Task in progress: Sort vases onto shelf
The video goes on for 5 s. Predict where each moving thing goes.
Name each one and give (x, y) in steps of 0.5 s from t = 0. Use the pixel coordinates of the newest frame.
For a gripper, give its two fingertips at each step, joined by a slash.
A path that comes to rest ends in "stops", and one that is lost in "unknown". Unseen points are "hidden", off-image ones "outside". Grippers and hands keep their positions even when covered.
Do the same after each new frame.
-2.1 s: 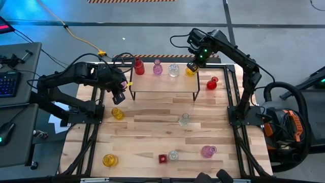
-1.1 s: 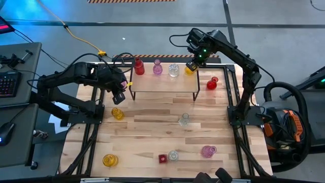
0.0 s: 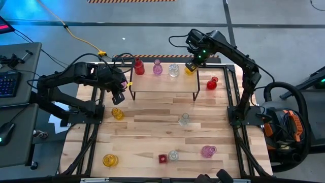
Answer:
robot's left gripper: (124, 87)/(125, 90) (124, 87)/(125, 90) (124, 87)/(125, 90) (124, 87)/(125, 90) (124, 87)/(125, 90) (124, 87)/(125, 90) (124, 87)/(125, 90) (122, 88)/(123, 90) (118, 85)/(119, 88) (112, 84)/(113, 87) (110, 84)/(111, 87)
robot's right gripper: (195, 65)/(196, 64) (195, 64)/(196, 63) (192, 62)/(193, 61) (191, 63)/(192, 62) (191, 63)/(192, 62) (191, 63)/(193, 62) (192, 61)/(195, 59) (198, 57)/(201, 55) (199, 68)/(201, 67) (193, 84)/(196, 82) (188, 99)/(190, 97)

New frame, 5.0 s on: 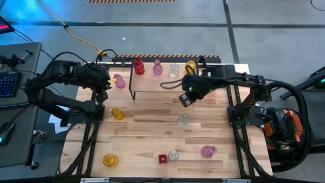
clear glass vase: (184, 120) (184, 120) (184, 120) (184, 120) (184, 120) (184, 120) (184, 118) (184, 115) (181, 103) (180, 87) (179, 79)
robot's left gripper: (110, 84)/(111, 87) (109, 89)/(110, 92) (110, 92)/(111, 95) (110, 92)/(111, 95) (110, 92)/(111, 95) stops
robot's right gripper: (188, 99)/(190, 97) (184, 106)/(187, 104) (193, 115)/(195, 113) (190, 114)/(192, 112) (186, 116)/(189, 115) (187, 116)/(189, 115) (187, 115)/(187, 115) (185, 114)/(185, 114) (181, 100)/(181, 100) (183, 79)/(183, 79) (181, 74)/(181, 74)

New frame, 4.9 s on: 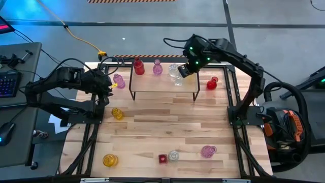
robot's right gripper: (183, 74)/(183, 74) (180, 73)/(180, 73) (178, 72)/(178, 72) (177, 71)/(177, 71) (177, 69)/(177, 69) (177, 69)/(177, 69) (177, 69)/(177, 69) (176, 69)/(178, 68) (175, 68)/(176, 67) stops

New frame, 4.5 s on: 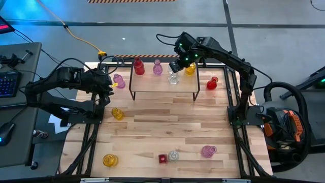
robot's left gripper: (113, 90)/(114, 93) (113, 90)/(114, 93) (113, 90)/(114, 93) (120, 96)/(121, 99) (131, 110)/(131, 113) (136, 117)/(135, 120) (135, 118)/(135, 121) (132, 124)/(132, 127) (129, 124)/(129, 127) (129, 123)/(129, 126) (131, 121)/(130, 124)
robot's right gripper: (174, 69)/(176, 68) (173, 67)/(175, 66) (176, 60)/(178, 58) (181, 69)/(184, 68) (179, 89)/(182, 88) (180, 105)/(182, 102) (177, 117)/(179, 114) (181, 113)/(183, 110) (194, 96)/(196, 94) (210, 90)/(213, 89) (211, 84)/(214, 83)

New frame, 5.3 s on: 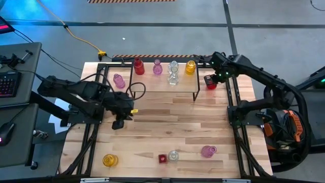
robot's left gripper: (133, 116)/(132, 119) (135, 109)/(135, 112) (138, 115)/(138, 119) (138, 117)/(139, 124) (138, 117)/(139, 124) (138, 117)/(139, 123) (139, 116)/(139, 123) stops
robot's right gripper: (213, 82)/(216, 81) (214, 81)/(217, 80) (211, 80)/(215, 79) (211, 80)/(215, 79) (211, 80)/(214, 79) (211, 83)/(214, 82) (213, 81)/(213, 81) (216, 81)/(216, 81) (218, 79)/(218, 79) (224, 80)/(224, 80) (217, 79)/(217, 79)

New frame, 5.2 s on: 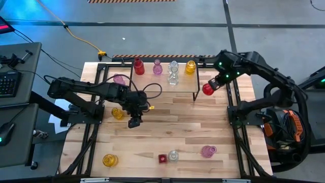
round red vase: (210, 88) (205, 100) (187, 105) (175, 106) (166, 108) (163, 109) (164, 111) (165, 113) (162, 112) (159, 111) (159, 110)
robot's left gripper: (142, 115)/(142, 122) (152, 111)/(152, 117) (163, 104)/(162, 111) (164, 103)/(164, 109) (163, 103)/(163, 109) (164, 104)/(164, 109) (164, 103)/(164, 109) (164, 101)/(164, 106) stops
robot's right gripper: (215, 84)/(215, 84) (210, 95)/(210, 95) (192, 101)/(192, 101) (179, 102)/(179, 102) (169, 103)/(169, 103) (166, 103)/(166, 103) (166, 104)/(166, 104) (167, 106)/(167, 106) (166, 104)/(166, 104) (163, 103)/(163, 103) (163, 103)/(163, 103)

